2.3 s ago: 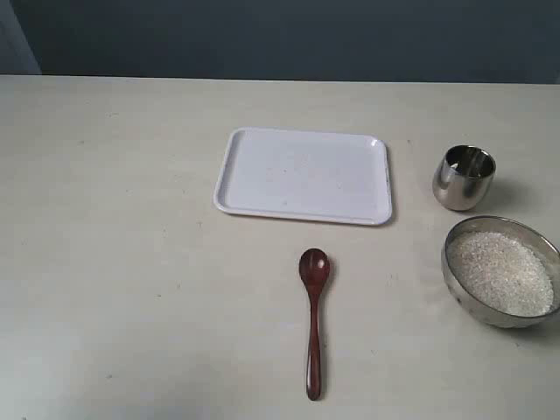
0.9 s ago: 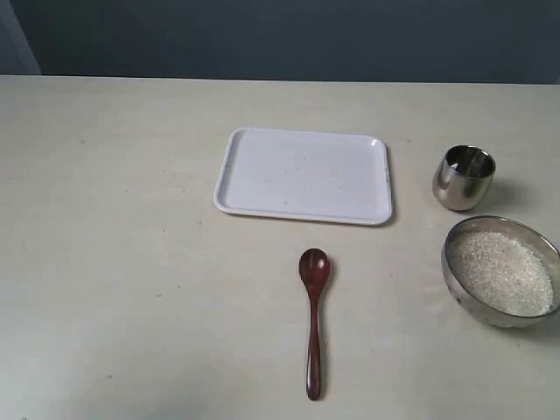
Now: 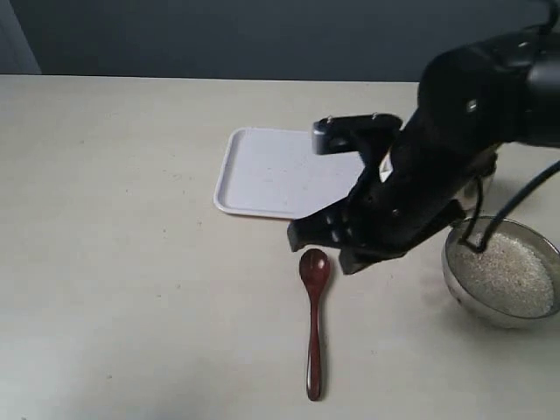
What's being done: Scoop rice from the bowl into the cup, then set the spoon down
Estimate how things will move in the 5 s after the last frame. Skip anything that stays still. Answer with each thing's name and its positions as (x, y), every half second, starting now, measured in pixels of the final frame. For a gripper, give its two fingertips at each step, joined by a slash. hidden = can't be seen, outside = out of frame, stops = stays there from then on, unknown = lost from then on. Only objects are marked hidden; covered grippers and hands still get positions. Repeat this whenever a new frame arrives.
dark red wooden spoon: (314, 322) (314, 322) (314, 322) (314, 322) (314, 322) (314, 322) (317, 329) (362, 321) (433, 233) (504, 145) (536, 138)
robot's right gripper: (340, 272)/(340, 272) (283, 296)/(316, 295) (286, 337)/(324, 336) (284, 345)/(322, 346) (291, 342)/(329, 344) (287, 342)/(325, 345) (309, 356)/(321, 357) (367, 346)/(379, 343) (373, 191)/(385, 185) (487, 126)/(501, 120) outside

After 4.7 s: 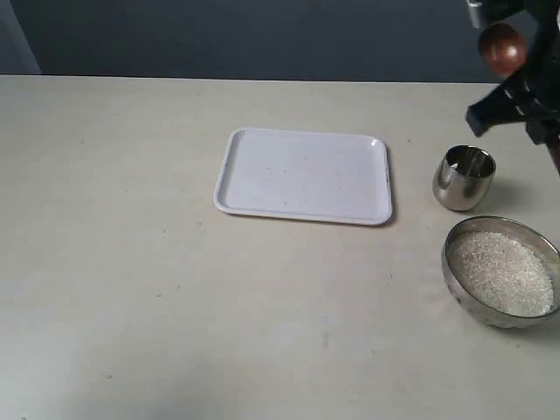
dark red wooden spoon: (532, 109) (539, 157) (546, 206) (553, 254) (536, 275) (534, 275) (514, 289) (510, 289) (526, 283) (531, 295) (532, 289)
robot's right gripper: (547, 153)/outside outside outside outside outside outside outside (555, 314)/(558, 301) outside outside outside

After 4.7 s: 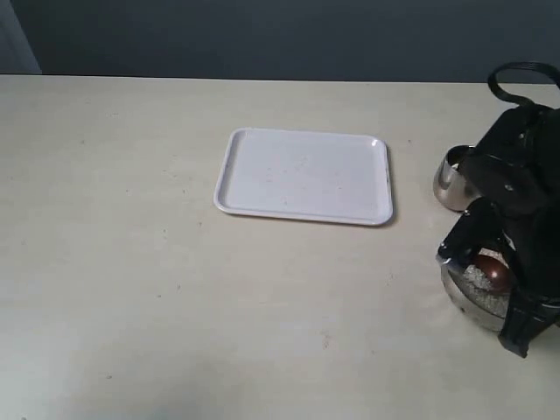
dark red wooden spoon: (532, 301) (531, 281) (531, 261) (530, 241) (523, 220) (522, 197) (538, 170) (539, 158) (539, 153) (531, 145) (530, 132)
robot's right gripper: outside outside outside (558, 274)/outside outside (535, 239)/(545, 232) (548, 204)/(557, 198) (553, 188)/outside (558, 180)/outside (556, 171)/outside (558, 158)/outside

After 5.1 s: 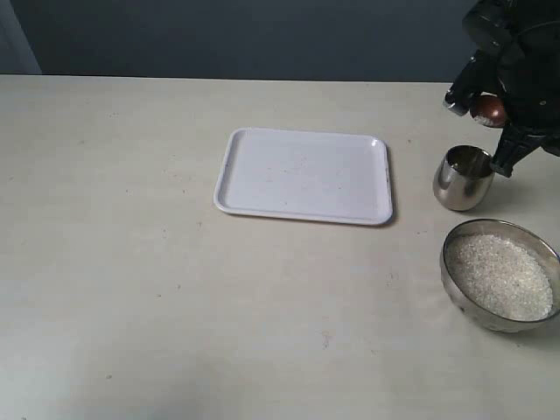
dark red wooden spoon: (530, 129) (523, 121) (546, 138) (528, 143) (498, 165) (458, 207) (549, 271) (480, 284) (420, 275) (383, 178) (345, 135)
robot's right gripper: (558, 158)/outside (554, 149)/outside outside (558, 171)/outside (500, 193)/(512, 188) (457, 247)/(470, 245) (541, 317)/(557, 316) (530, 355)/(546, 355) (406, 325)/(419, 327) (367, 171)/(378, 172) (331, 155)/(340, 155)

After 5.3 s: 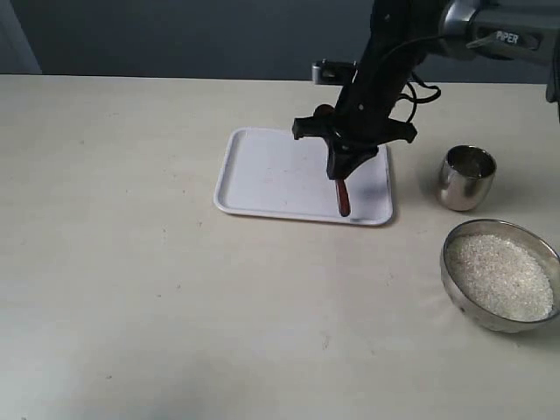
dark red wooden spoon: (335, 159) (329, 162) (322, 164) stops
robot's right gripper: (328, 179)/(336, 179) (325, 175)/(339, 175) (330, 175)/(346, 176) (366, 74)/(366, 74) (515, 153)/(515, 153) outside outside outside outside stops

